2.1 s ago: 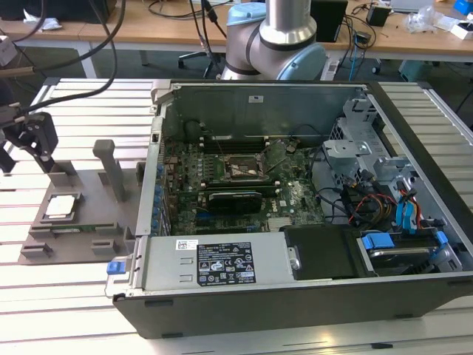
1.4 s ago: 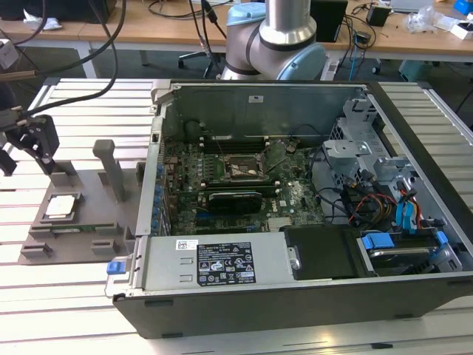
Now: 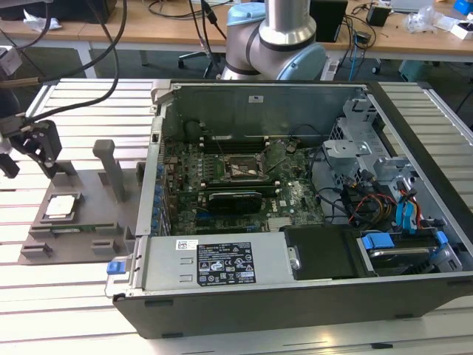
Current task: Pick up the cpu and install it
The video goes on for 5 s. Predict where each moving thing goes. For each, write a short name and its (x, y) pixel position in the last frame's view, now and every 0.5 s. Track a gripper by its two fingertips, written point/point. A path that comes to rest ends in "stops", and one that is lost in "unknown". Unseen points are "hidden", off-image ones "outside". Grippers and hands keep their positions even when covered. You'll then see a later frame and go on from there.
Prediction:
gripper: (62, 184)/(28, 184) (62, 185)/(29, 186) (63, 187)/(30, 187) (64, 189)/(31, 189) (68, 195)/(36, 195) (69, 197)/(38, 197) (71, 199)/(39, 199) (73, 202)/(42, 203) (78, 204)/(46, 205) (80, 206)/(49, 208) (82, 209)/(51, 211)

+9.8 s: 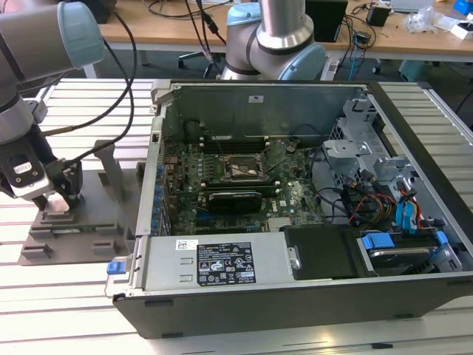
silver square CPU: (58, 203) (57, 203) (56, 202) (55, 201) (54, 199) (53, 197) (52, 196) (50, 195) (49, 193) stops
gripper: (80, 211)/(55, 213) (79, 209)/(54, 212) (79, 209)/(54, 211) (79, 209)/(54, 211) (78, 207)/(53, 209) (77, 206)/(52, 208) (76, 205)/(51, 207) (75, 203)/(50, 206) (74, 202)/(49, 204) stops

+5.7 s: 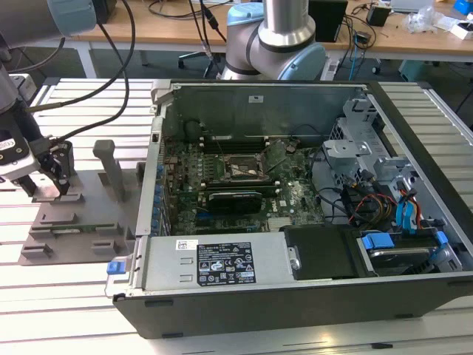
silver square CPU: (47, 189) (45, 187) (44, 186) (43, 185) (42, 183) (40, 181) (38, 179) (35, 176) (33, 172) (30, 169) (28, 165)
gripper: (72, 198)/(46, 201) (71, 196)/(44, 199) (70, 195)/(44, 198) (70, 194)/(43, 197) (69, 193)/(42, 195) (68, 191)/(41, 194) (66, 189)/(39, 191) (64, 186)/(37, 188) (62, 183)/(34, 185) (61, 180)/(33, 182) (58, 176)/(30, 178)

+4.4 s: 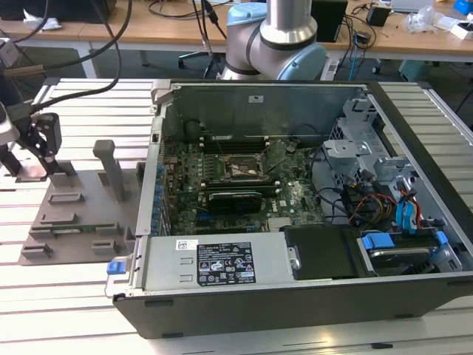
silver square CPU: (31, 170) (28, 166) (25, 161) (20, 154) (15, 148) (12, 143) (9, 139) (5, 134) (3, 130) stops
gripper: (61, 181)/(33, 183) (59, 177)/(30, 179) (56, 172)/(26, 174) (52, 166)/(22, 168) (49, 161)/(18, 163) (47, 157)/(16, 160) (44, 154)/(13, 156) (41, 148)/(9, 151) (39, 144)/(6, 146) stops

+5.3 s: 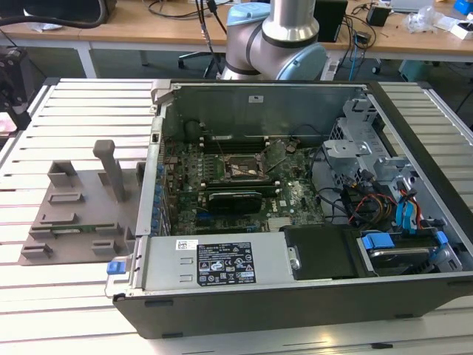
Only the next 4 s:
silver square CPU: (1, 126) (11, 126) (21, 126) (30, 126) (40, 126) (51, 126) (67, 125) (85, 124) (105, 124)
gripper: (38, 143)/(5, 145) (39, 143)/(6, 145) (47, 143)/(14, 145) (59, 142)/(27, 144) (72, 142)/(40, 144) (86, 141)/(54, 143) (99, 141)/(67, 143) (114, 140)/(82, 142) (131, 138)/(100, 140)

